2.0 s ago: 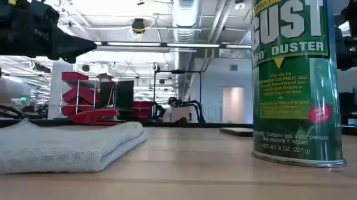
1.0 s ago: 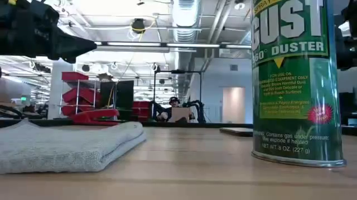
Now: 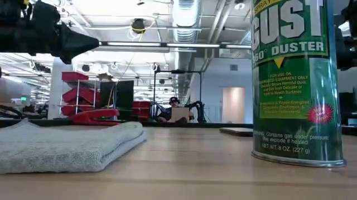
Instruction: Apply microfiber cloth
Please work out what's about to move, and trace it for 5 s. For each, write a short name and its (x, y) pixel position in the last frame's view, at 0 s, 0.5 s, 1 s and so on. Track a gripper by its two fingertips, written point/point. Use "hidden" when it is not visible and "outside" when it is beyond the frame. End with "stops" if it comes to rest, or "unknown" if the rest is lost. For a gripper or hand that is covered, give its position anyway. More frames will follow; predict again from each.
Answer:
left gripper: (99, 43)/(98, 44) (105, 43)/(104, 44) (112, 43)/(110, 44) (126, 43)/(124, 45) (181, 77)/(179, 78) (189, 80)/(187, 81) (197, 85)/(196, 86) (207, 93)/(205, 94) (223, 106)/(221, 107) (236, 121)/(234, 121) (239, 129)/(238, 129)

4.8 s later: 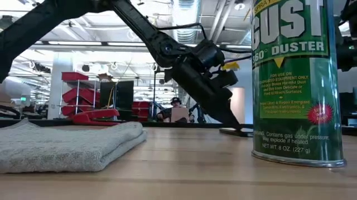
black smartphone: (242, 132) (239, 132) (237, 132) (227, 132) (215, 132) stops
left gripper: (241, 129)/(239, 128) (237, 129)/(235, 129) (235, 129)/(233, 129) (221, 129)/(219, 128) (198, 90)/(196, 90) (188, 98)/(177, 99) (178, 110)/(168, 115) (171, 116)/(163, 125) (177, 113)/(168, 124) (197, 108)/(189, 120) (189, 117)/(179, 127)
right gripper: (296, 56)/(297, 57) (296, 56)/(297, 57) (296, 56)/(297, 57) (296, 56)/(297, 57) (294, 58)/(295, 59) (283, 72)/(284, 73) (260, 90)/(262, 92) (239, 110)/(241, 112) (235, 130)/(236, 131) (230, 130)/(232, 131) (227, 127)/(229, 128)

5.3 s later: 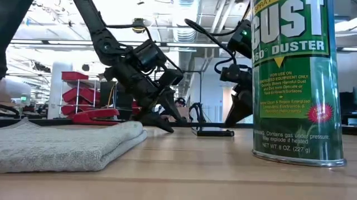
black smartphone: (213, 132) (207, 131) (201, 131) (187, 132) (181, 131) (175, 129) (173, 120) (170, 106) (171, 104) (173, 107) (175, 109)
left gripper: (184, 123)/(173, 132) (184, 124)/(173, 131) (185, 125)/(174, 131) (185, 126)/(174, 132) (184, 126)/(174, 131) (182, 124)/(175, 129) (186, 114)/(181, 118) (184, 95)/(180, 99) (186, 94)/(182, 98) (187, 98)/(183, 101) (189, 101)/(185, 103)
right gripper: (225, 126)/(226, 126) (218, 127)/(220, 128) (212, 129)/(214, 129) (208, 131)/(210, 132) (204, 131)/(206, 132) (197, 131)/(199, 132) (197, 131)/(199, 132) (203, 125)/(205, 126) (200, 119)/(203, 121) (204, 118)/(206, 119) (206, 113)/(208, 114)

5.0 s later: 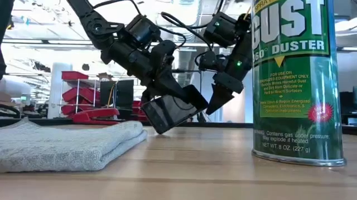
black smartphone: (175, 109) (175, 109) (166, 93) (162, 82) (157, 72) (154, 61) (154, 55) (153, 55) (157, 64) (158, 69) (164, 69)
left gripper: (189, 101)/(185, 103) (187, 99)/(184, 102) (178, 81)/(175, 83) (175, 72)/(172, 75) (172, 64)/(169, 67) (169, 51)/(166, 54) (169, 44)/(167, 47) (168, 44)/(166, 47) (167, 52)/(165, 55) (168, 56)/(166, 58) (169, 58)/(167, 60)
right gripper: (206, 113)/(208, 114) (206, 113)/(208, 114) (195, 101)/(197, 102) (180, 83)/(181, 89) (165, 65)/(164, 77) (165, 61)/(168, 74) (169, 58)/(170, 75) (167, 55)/(170, 75) (170, 59)/(175, 75) (170, 61)/(177, 78) (178, 49)/(183, 60)

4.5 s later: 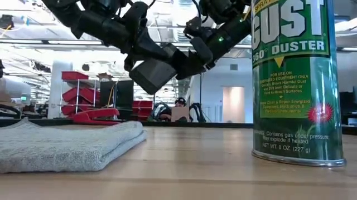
black smartphone: (158, 69) (164, 69) (169, 69) (174, 69) (173, 64) (172, 60) (183, 67) (196, 69) (203, 66) (207, 62) (214, 59)
left gripper: (168, 56)/(166, 58) (169, 58)/(167, 60) (170, 60)/(168, 61) (171, 62)/(168, 63) (170, 57)/(168, 58) (169, 52)/(167, 54) (181, 59)/(179, 60) (194, 60)/(192, 61) (200, 58)/(198, 59) (205, 55)/(203, 56) (211, 52)/(209, 53)
right gripper: (170, 61)/(177, 78) (178, 49)/(183, 60) (185, 36)/(189, 42) (192, 24)/(195, 24) outside outside outside outside outside outside outside

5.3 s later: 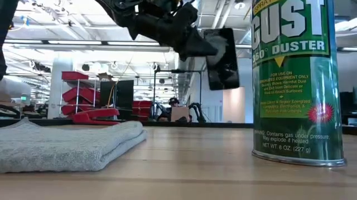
black smartphone: (221, 59) (221, 61) (222, 61) (222, 61) (220, 65) (210, 64) (206, 58) (198, 51) (194, 53) (195, 56) (196, 56)
left gripper: (218, 52)/(215, 53) (217, 54)/(214, 55) (218, 53)/(216, 54) (218, 54)/(216, 55) (217, 58)/(215, 59) (209, 56)/(207, 57) (205, 50)/(202, 51) (195, 43)/(193, 44) (191, 45)/(189, 46) (192, 47)/(190, 48) (193, 47)/(191, 48)

